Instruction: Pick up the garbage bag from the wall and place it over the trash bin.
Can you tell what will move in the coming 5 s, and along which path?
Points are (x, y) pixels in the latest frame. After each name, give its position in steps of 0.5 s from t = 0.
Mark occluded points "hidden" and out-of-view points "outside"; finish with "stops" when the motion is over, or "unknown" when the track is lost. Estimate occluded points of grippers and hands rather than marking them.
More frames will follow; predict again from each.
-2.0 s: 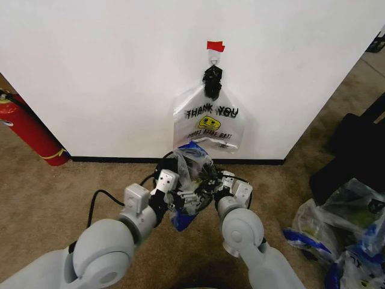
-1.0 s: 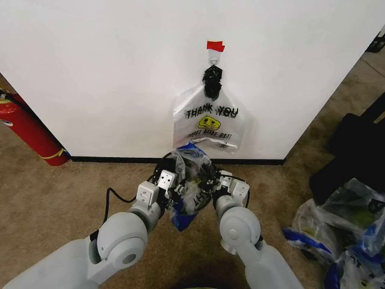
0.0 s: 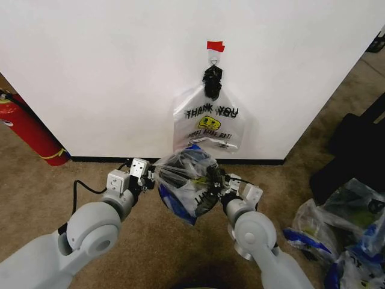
clear plastic bag with blue handles: (189, 183) (191, 182) (193, 177) (196, 173) (199, 172) (197, 172) (196, 172) (197, 170) (199, 170) (200, 172) (204, 175)
round trash bin with black rim: (189, 184) (193, 181) (199, 175) (204, 172) (206, 171) (204, 171) (203, 171) (204, 168) (205, 169) (206, 171) (209, 175)
robot's left gripper: (154, 169) (147, 176) (148, 171) (146, 173) (182, 198) (176, 193) (173, 193) (168, 200) (174, 197) (166, 198) (159, 195)
robot's right gripper: (215, 182) (219, 182) (222, 179) (231, 176) (233, 176) (228, 176) (227, 175) (229, 173) (227, 177) (228, 181) (233, 178)

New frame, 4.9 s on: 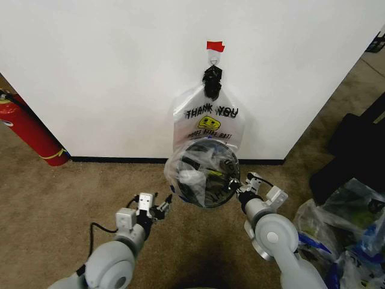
clear plastic bag with blue handles: (203, 173) (208, 185) (202, 187) (201, 188) (200, 188) (199, 188) (198, 187) (203, 182) (205, 179) stops
round trash bin with black rim: (208, 172) (211, 185) (205, 189) (204, 189) (203, 188) (202, 188) (202, 187) (206, 182) (208, 180) stops
robot's left gripper: (162, 197) (153, 166) (175, 152) (182, 155) (181, 154) (177, 156) (178, 153) (166, 142) (181, 165) (195, 179) (203, 181)

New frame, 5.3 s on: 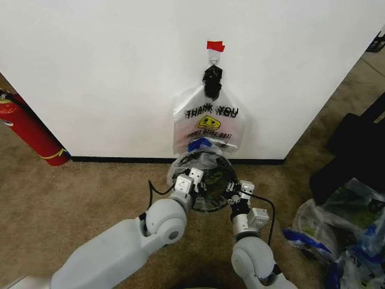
clear plastic bag with blue handles: (203, 178) (200, 178) (200, 178) (201, 177) (204, 175) (205, 174) (205, 172) (204, 174) (203, 175) (206, 175) (213, 174)
round trash bin with black rim: (205, 179) (203, 179) (201, 179) (202, 178) (205, 175) (206, 173) (207, 172) (205, 174) (204, 176) (207, 175) (214, 173)
robot's left gripper: (202, 179) (211, 177) (205, 175) (202, 174) (204, 174) (206, 166) (214, 156) (212, 159) (208, 160) (212, 167) (202, 168)

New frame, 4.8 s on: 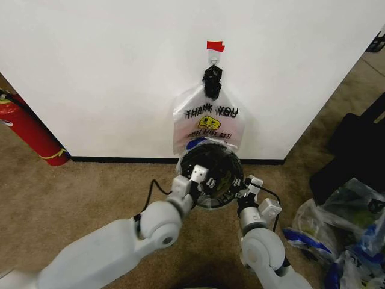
clear plastic bag with blue handles: (209, 174) (216, 175) (215, 175) (213, 176) (212, 175) (212, 176) (212, 178) (214, 179) (211, 183) (201, 195) (196, 202)
round trash bin with black rim: (211, 173) (217, 174) (217, 174) (214, 175) (213, 175) (214, 175) (217, 177) (219, 178) (217, 181) (207, 192) (201, 198)
robot's left gripper: (211, 173) (179, 158) (177, 180) (181, 181) (176, 179) (176, 176) (167, 178) (160, 183) (146, 170) (122, 173) (118, 182)
robot's right gripper: (237, 175) (245, 176) (244, 179) (241, 179) (240, 179) (240, 179) (241, 181) (245, 184) (242, 185) (231, 191) (224, 196)

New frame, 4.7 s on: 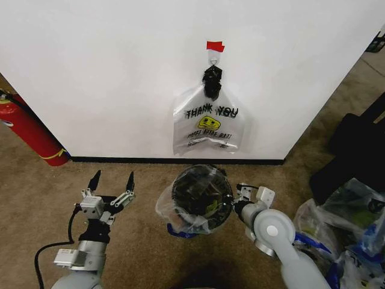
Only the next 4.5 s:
robot's left gripper: (114, 177) (124, 183) (127, 183) (127, 182) (130, 181) (125, 183) (123, 184) (122, 182) stops
robot's right gripper: (226, 196) (222, 195) (222, 197) (224, 192) (259, 177) (295, 189) (295, 191) (291, 192) (286, 192) (277, 191)

